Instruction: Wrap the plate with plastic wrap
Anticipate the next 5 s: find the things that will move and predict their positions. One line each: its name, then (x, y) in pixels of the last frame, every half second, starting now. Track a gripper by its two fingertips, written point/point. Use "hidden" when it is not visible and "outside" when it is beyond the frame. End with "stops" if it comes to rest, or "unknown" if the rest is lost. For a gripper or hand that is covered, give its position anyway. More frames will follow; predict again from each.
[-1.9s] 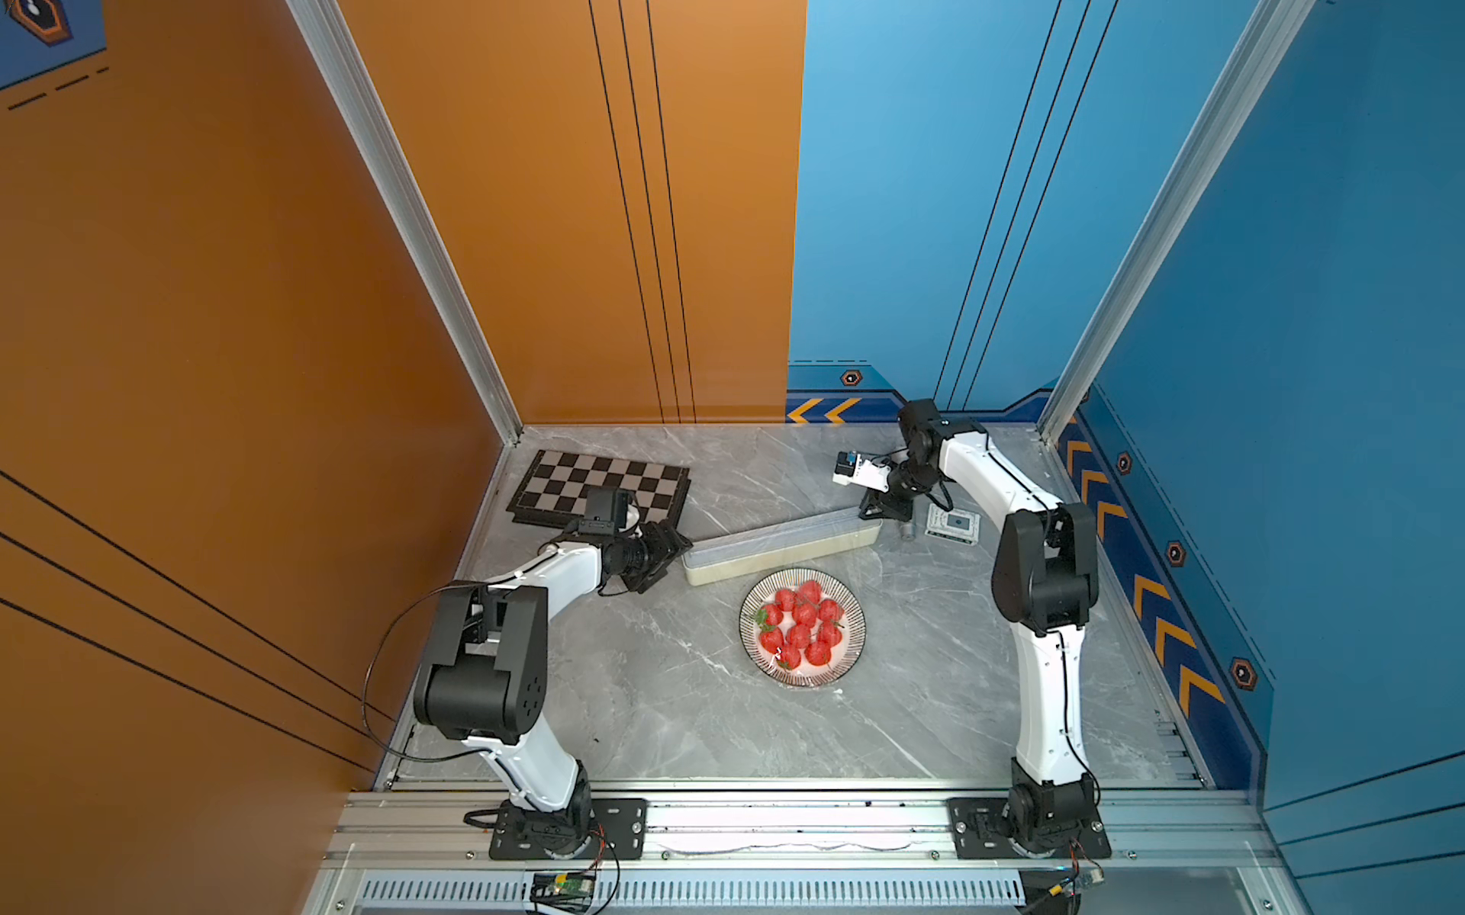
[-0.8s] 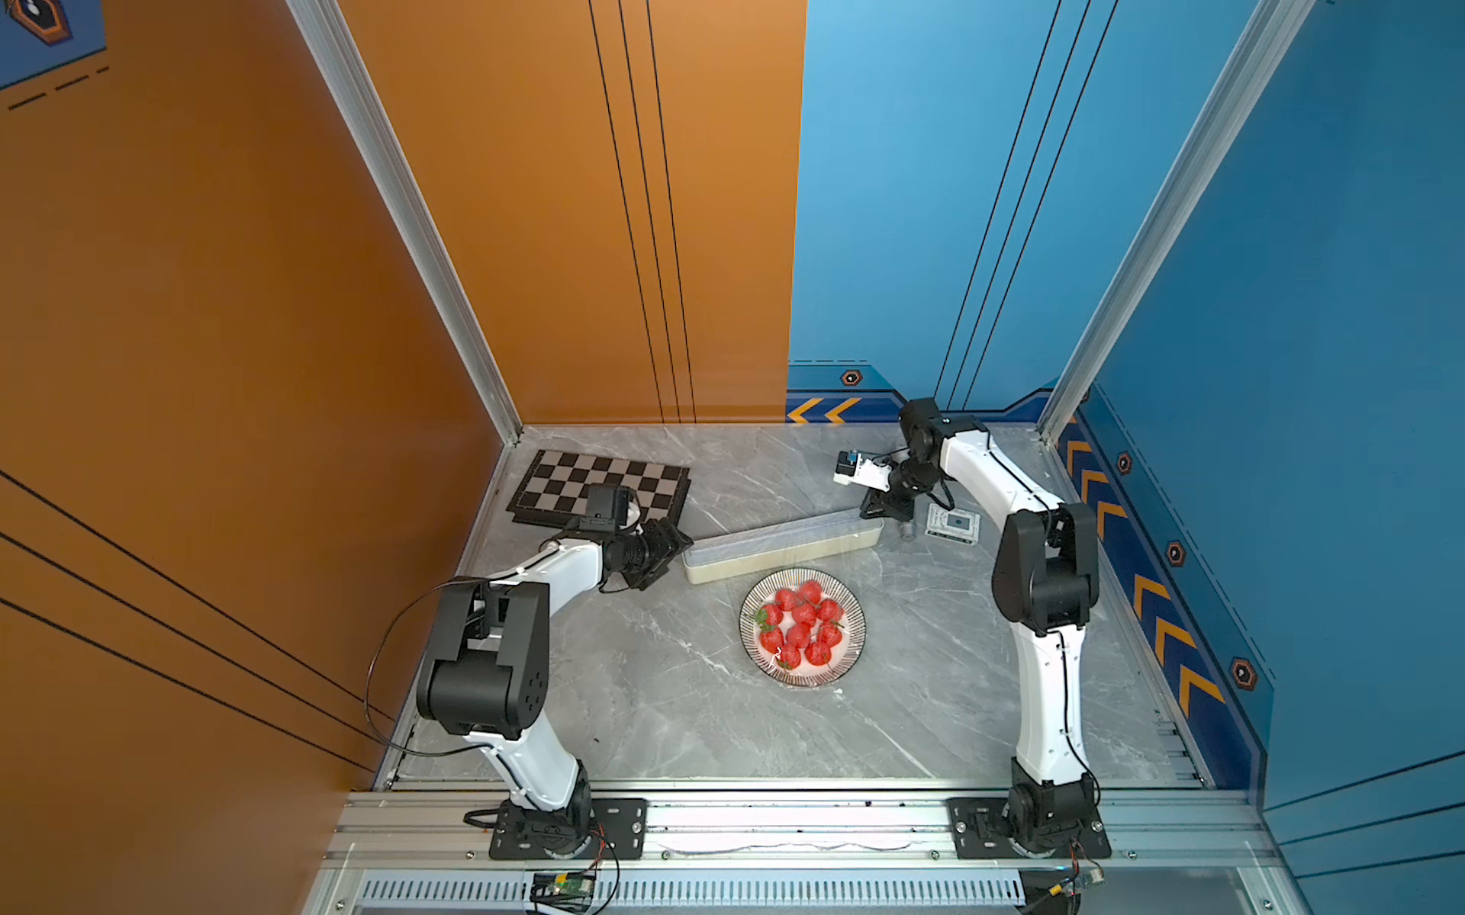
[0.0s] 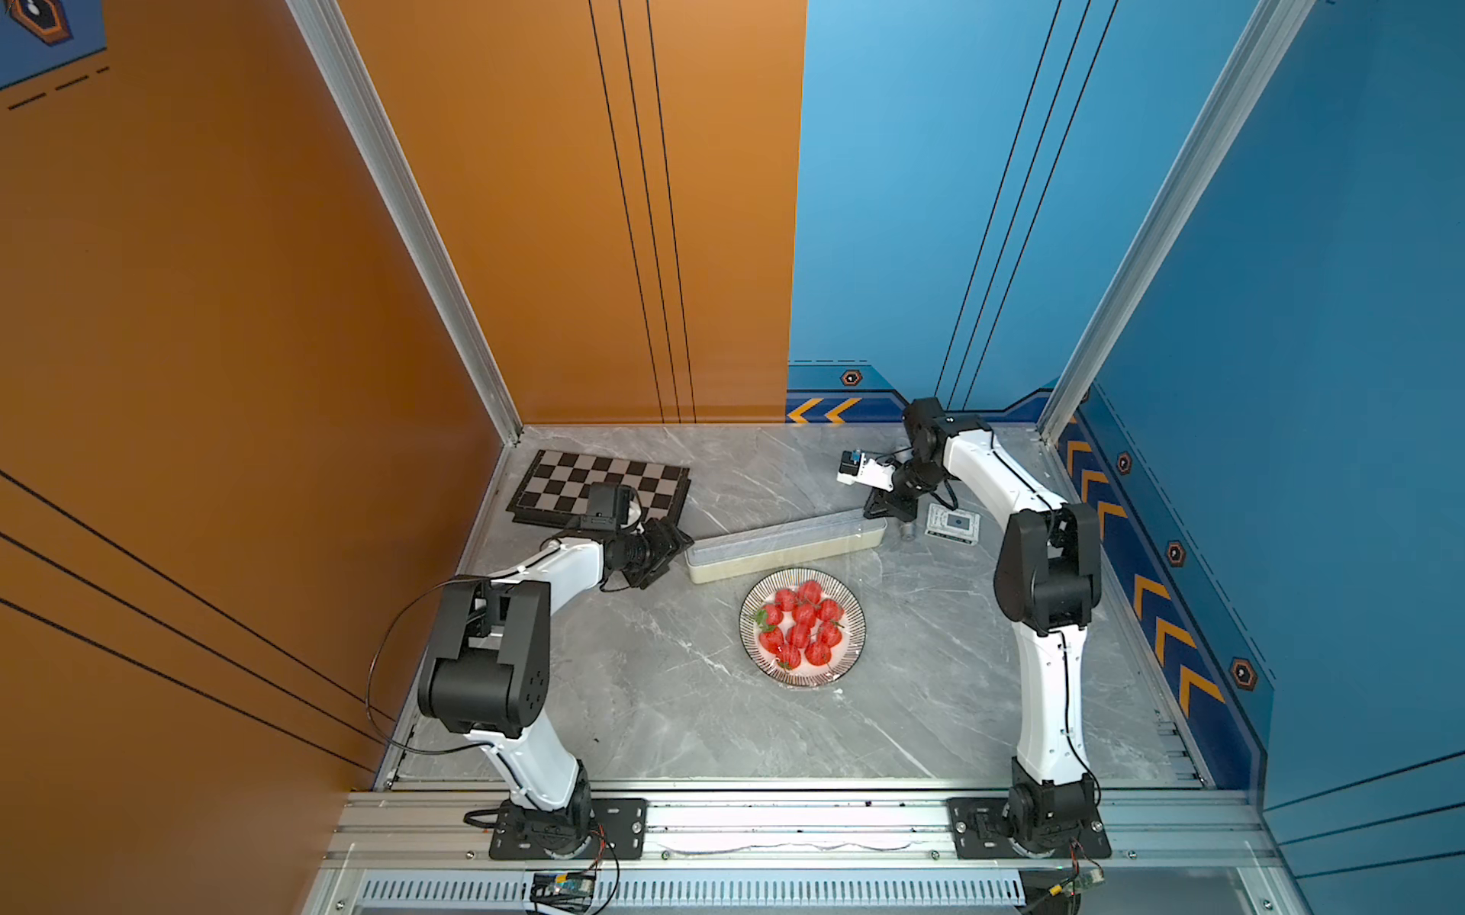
robot's left gripper: (669, 565)/(692, 541) (676, 563)/(697, 542) (677, 558)/(697, 538) (679, 556)/(699, 536) (684, 557)/(704, 537) (688, 555)/(707, 538) (693, 556)/(711, 540) (690, 553)/(709, 534) (677, 533)/(688, 522) (685, 551)/(694, 543) (697, 549)/(701, 546)
robot's right gripper: (866, 516)/(867, 511) (856, 520)/(856, 516) (850, 522)/(851, 517) (835, 527)/(836, 522) (809, 537)/(809, 532) (787, 540)/(787, 535) (758, 540)/(758, 535) (743, 539)/(743, 533) (742, 539)/(742, 533) (736, 542)/(736, 537) (725, 546)/(724, 540)

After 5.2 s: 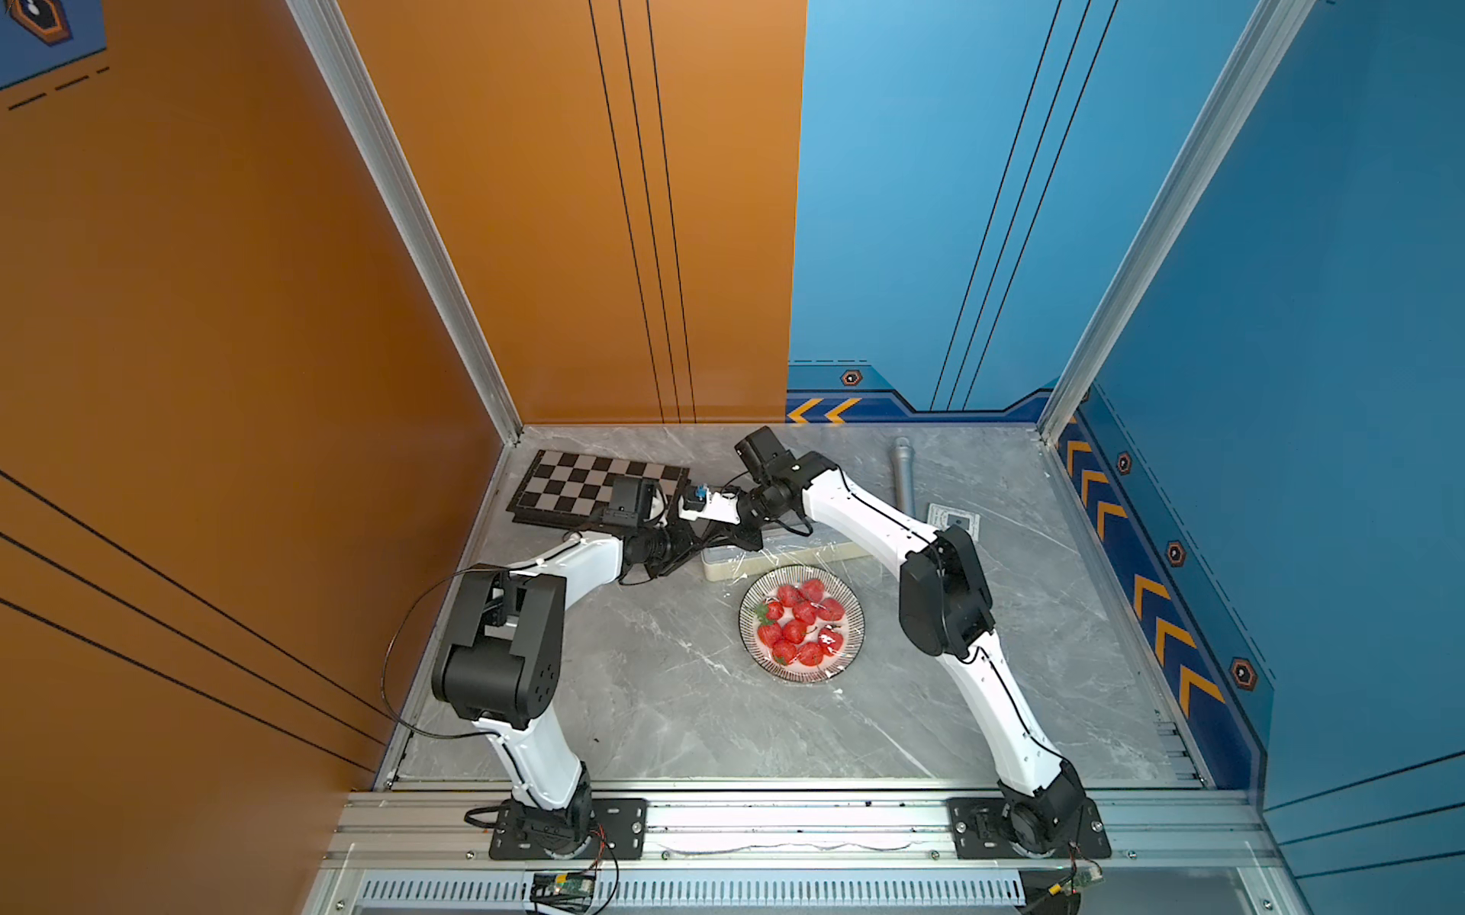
robot's left gripper: (701, 549)/(705, 546) (691, 553)/(699, 546) (683, 558)/(721, 530) (696, 566)/(734, 541) (700, 565)/(732, 545) (701, 564)/(731, 545) (691, 572)/(722, 554) (687, 558)/(727, 536) (701, 562)/(739, 543) (701, 561)/(735, 545) (697, 560)/(725, 546)
robot's right gripper: (705, 545)/(705, 539) (706, 542)/(706, 534) (804, 504)/(816, 481) (835, 544)/(861, 539) (827, 545)/(853, 546) (828, 548)/(834, 549) (838, 552)/(839, 552) stops

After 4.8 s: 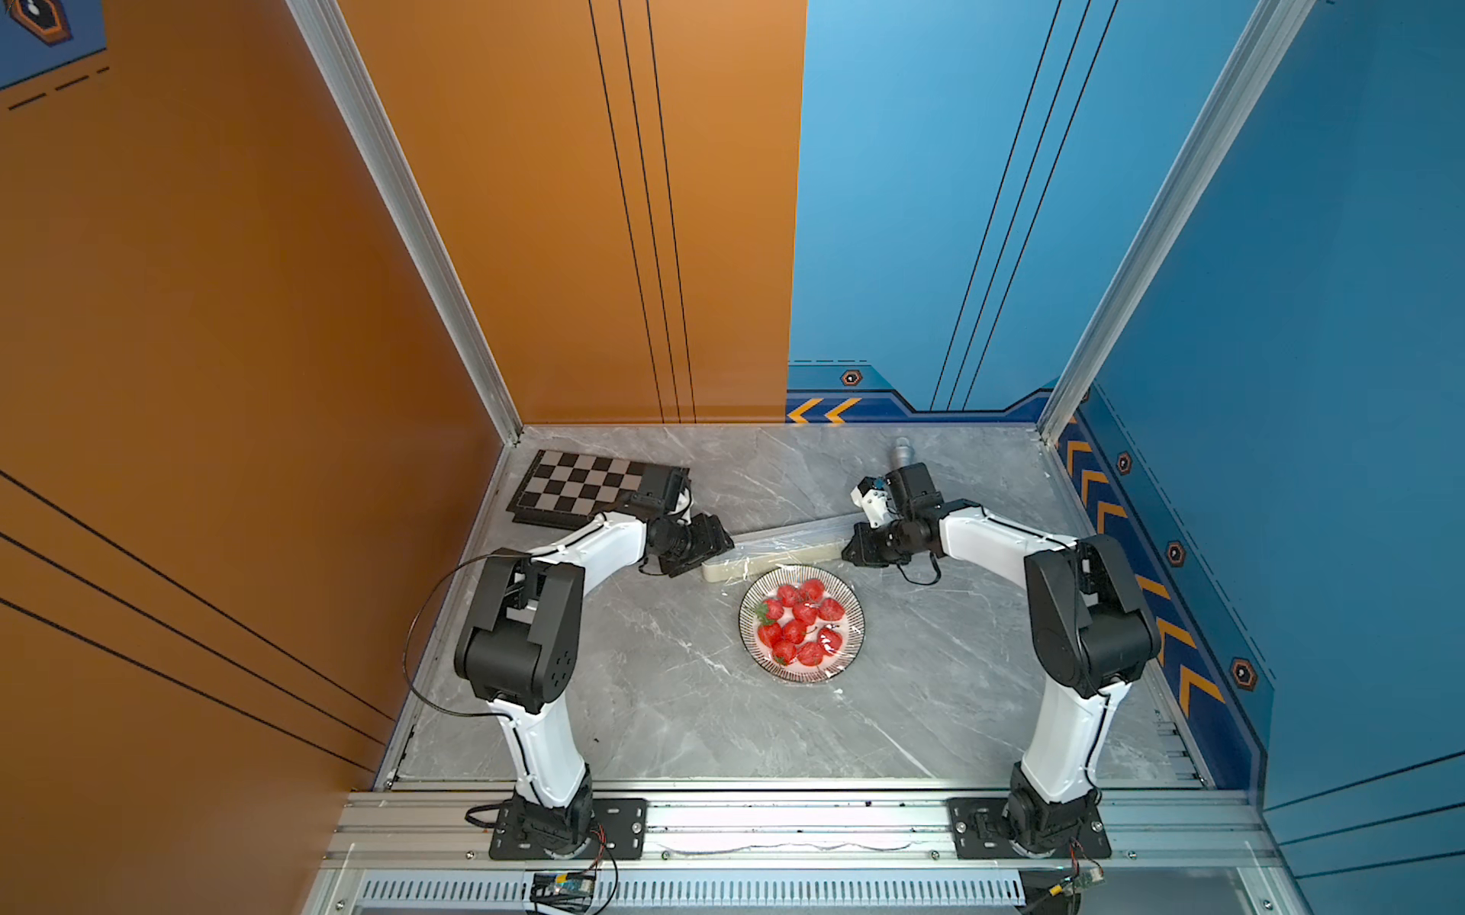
long cream plastic wrap dispenser: (797, 544) (792, 544) (787, 544) (792, 528) (795, 514) stops
robot's left gripper: (700, 561)/(730, 546) (688, 558)/(712, 545) (686, 549)/(705, 539) (696, 523)/(716, 512) (686, 519)/(719, 502) (692, 553)/(726, 535) (716, 570)/(733, 561) (731, 576)/(731, 575) (743, 601)/(744, 601) (734, 613)/(747, 606) (724, 605)/(749, 590)
robot's right gripper: (844, 555)/(844, 556) (845, 554)/(846, 554) (845, 553)/(852, 554) (845, 529)/(872, 536) (855, 510)/(885, 518) (838, 535)/(866, 545) (835, 537)/(849, 543) (848, 549)/(848, 550) (856, 580)/(857, 580) (859, 591)/(871, 595) (854, 567)/(871, 573)

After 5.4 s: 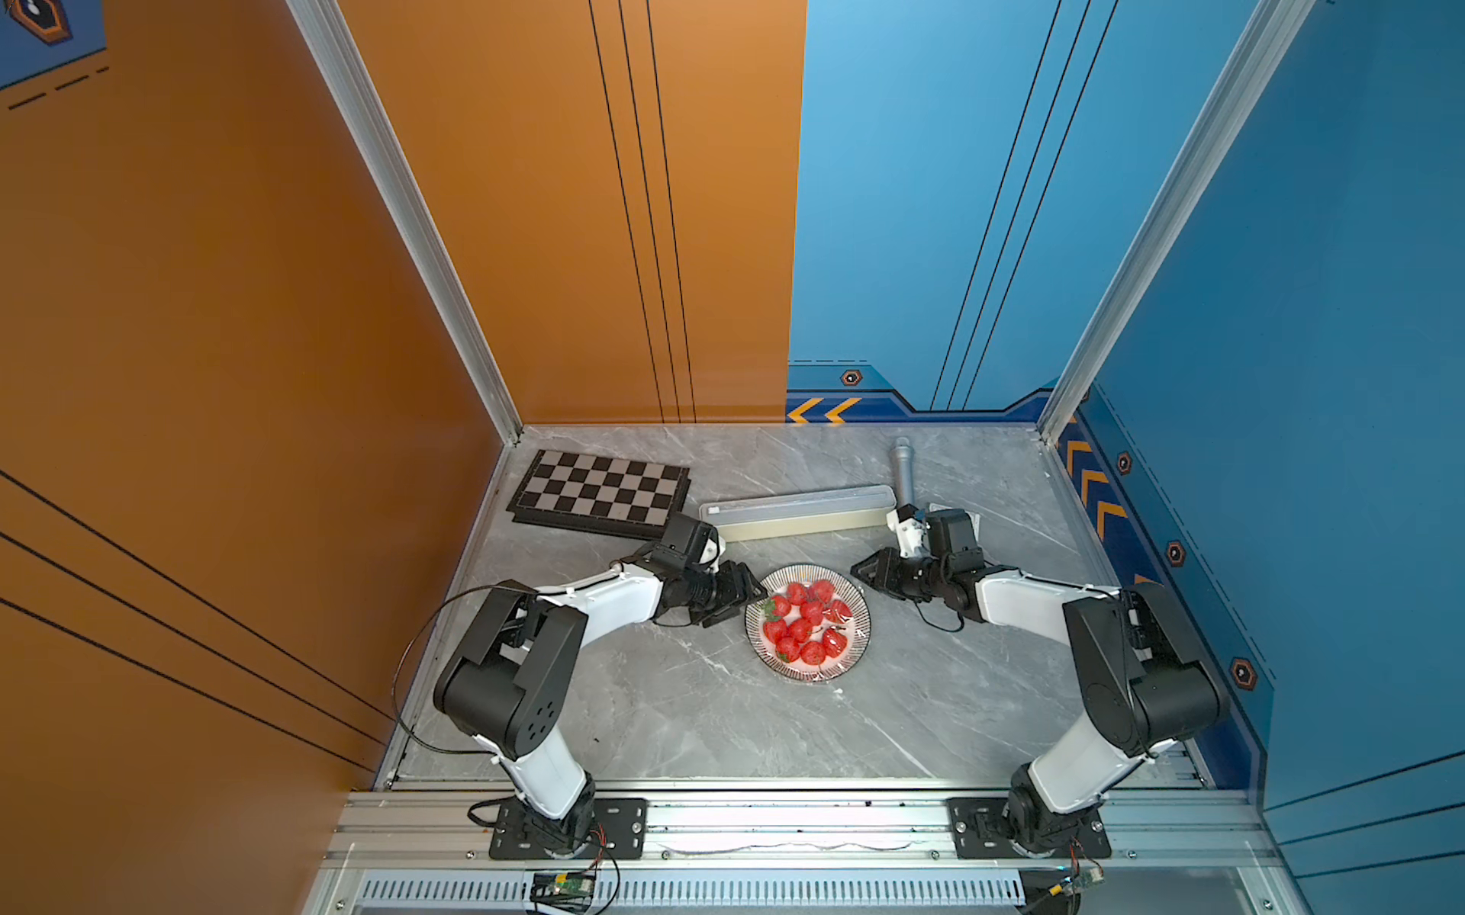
robot's left gripper: (741, 610)/(767, 595) (745, 606)/(765, 594) (746, 607)/(765, 596) (720, 598)/(753, 577) (744, 623)/(774, 597) (753, 622)/(783, 598) (723, 606)/(755, 585) (739, 613)/(769, 592) (743, 621)/(774, 600) (755, 620)/(786, 600) (758, 593)/(792, 575)
robot's right gripper: (852, 571)/(861, 575) (856, 581)/(857, 581) (852, 604)/(857, 606) (871, 585)/(898, 596) (829, 611)/(861, 629) (813, 609)/(845, 627) stops

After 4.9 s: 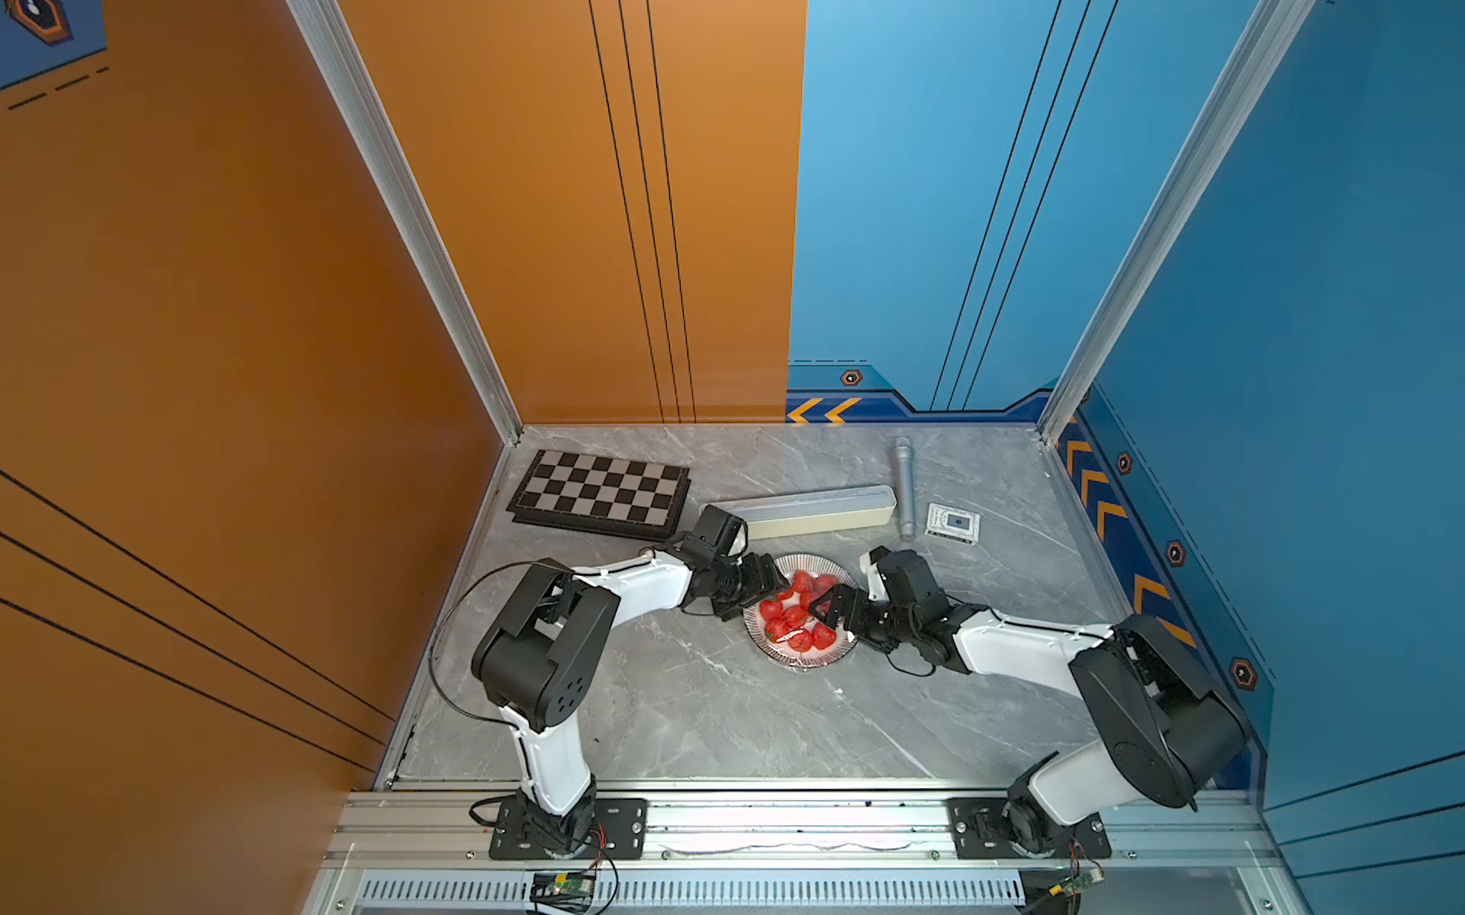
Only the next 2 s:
robot's left gripper: (758, 605)/(790, 586) (711, 588)/(746, 568) (754, 604)/(786, 581) (754, 589)/(784, 565) (658, 561)/(703, 543)
robot's right gripper: (809, 609)/(845, 627) (847, 589)/(886, 611) (816, 586)/(854, 605) (818, 609)/(857, 632) (937, 572)/(990, 591)

